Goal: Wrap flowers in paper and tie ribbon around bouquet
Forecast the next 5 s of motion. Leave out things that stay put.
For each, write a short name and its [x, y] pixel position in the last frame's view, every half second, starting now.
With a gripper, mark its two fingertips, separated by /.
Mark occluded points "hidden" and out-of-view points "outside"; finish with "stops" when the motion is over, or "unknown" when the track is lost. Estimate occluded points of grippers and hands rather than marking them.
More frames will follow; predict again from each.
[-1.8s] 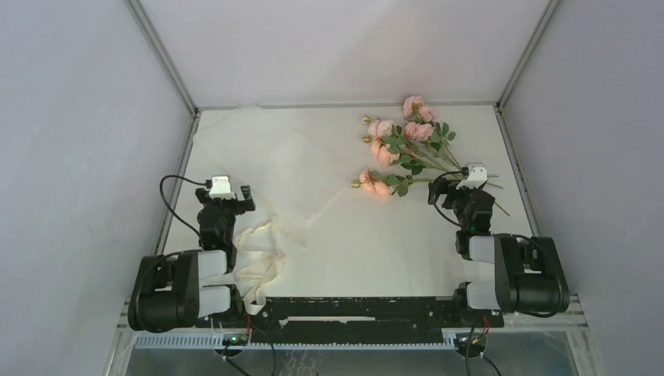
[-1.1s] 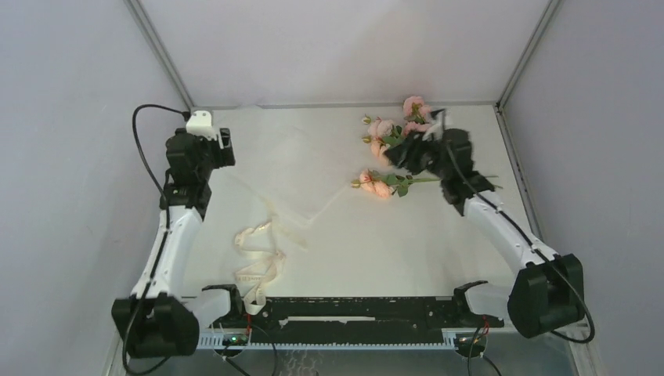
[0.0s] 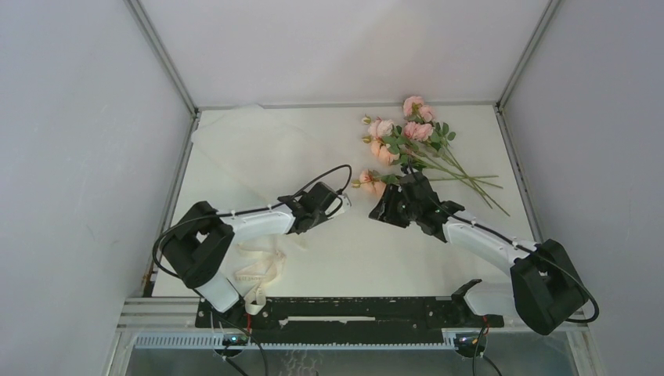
translucent white wrapping paper: [272, 163] [267, 161] [264, 159] [264, 159] [264, 159] [274, 153] [296, 157] [303, 179] [295, 199] [295, 202] [316, 171]
robot's left gripper: [301, 210]/[305, 218] [296, 195]/[296, 195] [279, 191]/[279, 191] [278, 197]/[278, 197] [279, 197]/[279, 197] [270, 196]/[270, 196] [251, 183]/[270, 193] [220, 187]/[243, 189] [293, 202]/[312, 221] [311, 199]/[320, 207] [295, 174]/[295, 174]
robot's right gripper: [370, 215]/[381, 219] [362, 212]/[372, 217] [318, 198]/[332, 207] [326, 179]/[335, 190] [321, 179]/[330, 192] [324, 178]/[324, 178] [332, 126]/[332, 126] [353, 195]/[353, 195] [337, 202]/[337, 202] [331, 201]/[331, 201] [353, 185]/[353, 185]

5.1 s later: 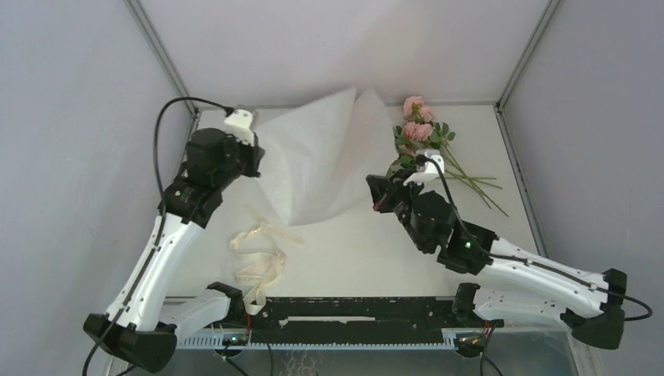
translucent white wrapping paper: [324, 158] [311, 157] [305, 163] [302, 167] [305, 169] [307, 171] [307, 171] [309, 171] [312, 172] [313, 172] [317, 174]
pink rose stem: [438, 140] [438, 140] [438, 140] [440, 141] [446, 143] [487, 170] [486, 178] [486, 179] [500, 172] [509, 173] [515, 173]
pink rose stem: [445, 157] [445, 157] [444, 157] [444, 158] [445, 162] [472, 193] [471, 190] [471, 190] [486, 187] [496, 188] [502, 189]
peach rose stem: [418, 161] [419, 162] [420, 164] [420, 166] [418, 171] [423, 185] [423, 186] [423, 186] [460, 178] [480, 175] [493, 173]
peach rose stem: [407, 179] [411, 179] [414, 180] [414, 181] [415, 183] [420, 201] [420, 203] [421, 201] [456, 186] [473, 183] [485, 182]
pale pink rose stem: [409, 148] [409, 148] [409, 148] [412, 148] [421, 151] [455, 172] [458, 173] [458, 173] [469, 173] [485, 173] [497, 172]
robot's left gripper: [266, 151]/[266, 151] [227, 167]/[227, 167] [223, 181]/[223, 181] [206, 175]/[206, 175] [212, 177]/[212, 177] [215, 177]/[215, 177] [213, 175]/[213, 175] [216, 176]/[216, 176] stops
robot's right gripper: [367, 178]/[367, 178] [345, 230]/[361, 227] [409, 178]/[428, 182] [425, 151]/[448, 152] [437, 162]/[447, 161] [469, 190]/[476, 194] [417, 176]/[432, 175] [387, 195]/[391, 195] [418, 160]/[434, 166] [383, 159]/[398, 173] [373, 173]/[385, 186]

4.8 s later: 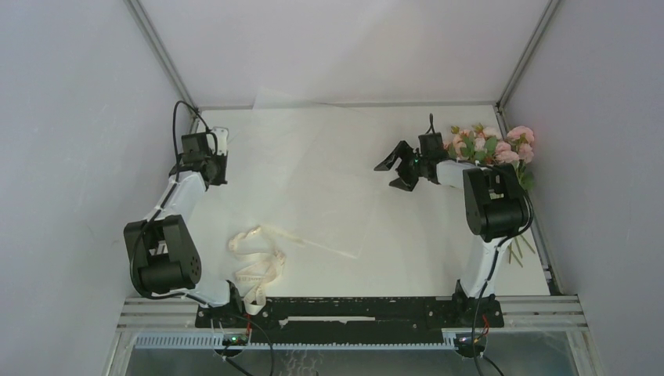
translucent white wrapping paper: [313, 172] [326, 176] [335, 181] [338, 186] stops
pink rose stem: [515, 173] [515, 173] [515, 173] [515, 173] [515, 173] [515, 173] [516, 173] [468, 146] [374, 127] [338, 155] [339, 157]
peach rose stem: [485, 182] [485, 182] [481, 183] [470, 186] stops
robot's left gripper: [221, 177]/[221, 177] [224, 179]/[224, 179] [245, 181]/[246, 181] [209, 184]/[237, 190] [218, 189]/[245, 196] stops
robot's right gripper: [378, 169]/[391, 183] [373, 188]/[373, 188] [402, 205]/[403, 206] [461, 175]/[478, 182] [520, 194]/[531, 200] [515, 204]/[523, 209] [515, 206]/[515, 206] [537, 150]/[537, 150] [368, 149]/[368, 149] [337, 173]/[349, 175] [464, 165]/[481, 169]

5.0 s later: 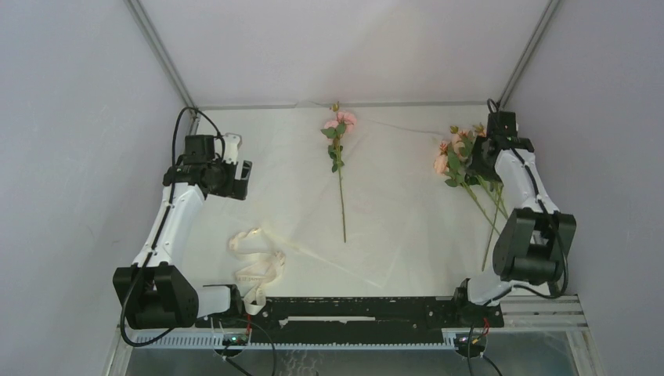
pink rose stem: [503, 192] [503, 192] [503, 192] [509, 194] [516, 196] [519, 197] [520, 197] [520, 197] [520, 197] hidden hidden
peach rose stem: [485, 172] [485, 172] [486, 172] [483, 148] [480, 123] [400, 119] [330, 137] [321, 155] [316, 163] stops
peach rose stem: [468, 187] [468, 187] [468, 187] [482, 186] [496, 184] [502, 183] stops
pale pink rose stem: [495, 172] [495, 172] [495, 172] [502, 176] [510, 179] stops
robot's right gripper: [471, 174]/[487, 179] [475, 192]/[484, 194] [469, 190]/[479, 193] [466, 194]/[466, 194] [477, 162]/[477, 162] [390, 127]/[390, 127] [318, 150]/[318, 150] [330, 156]/[337, 155] [440, 147]/[459, 148] [479, 191]/[499, 190] [490, 182]/[508, 180]

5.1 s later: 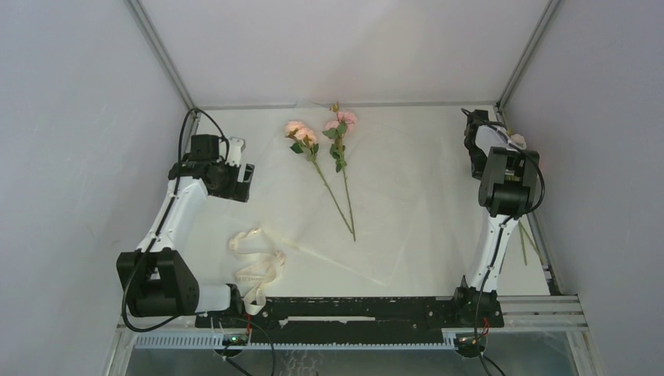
pink rose stem: hidden hidden [481, 186] [430, 206] [409, 228] [412, 232] [412, 233] [412, 233] [413, 235] [419, 228] [421, 230]
peach rose stem: [502, 183] [500, 160] [472, 116] [411, 102] [342, 112] [318, 150] [323, 152] [324, 152] [325, 152] [331, 158] [333, 159]
pale pink rose stem: [515, 181] [511, 178] [499, 172] [490, 167] stops
robot's right gripper: [490, 182]/[507, 179] [494, 177]/[494, 177] [488, 110]/[488, 110] [386, 118]/[386, 118] [339, 115]/[339, 115] [342, 134]/[366, 136] [406, 182]/[433, 194] [404, 221]/[420, 242] [406, 233]/[406, 233] [421, 227]/[421, 227] [420, 232]/[422, 233]

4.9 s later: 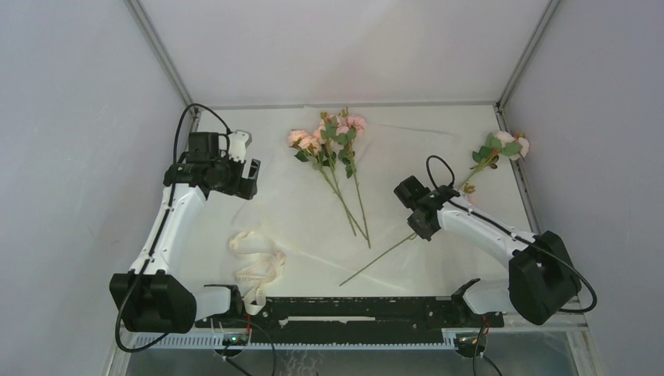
pink rose stem: [421, 228] [421, 235] [425, 236] [434, 232] [452, 217] [402, 156] [349, 143] [336, 154] stops
robot's right gripper: [421, 230]/[422, 231] [420, 237]/[423, 239] [426, 228]/[440, 239] [442, 235]/[446, 238] [456, 231]/[456, 231] [423, 140]/[423, 140] [342, 127]/[342, 127] [348, 139]/[370, 140] [474, 150]/[496, 166] [466, 162]/[484, 174] [476, 174]/[476, 174]

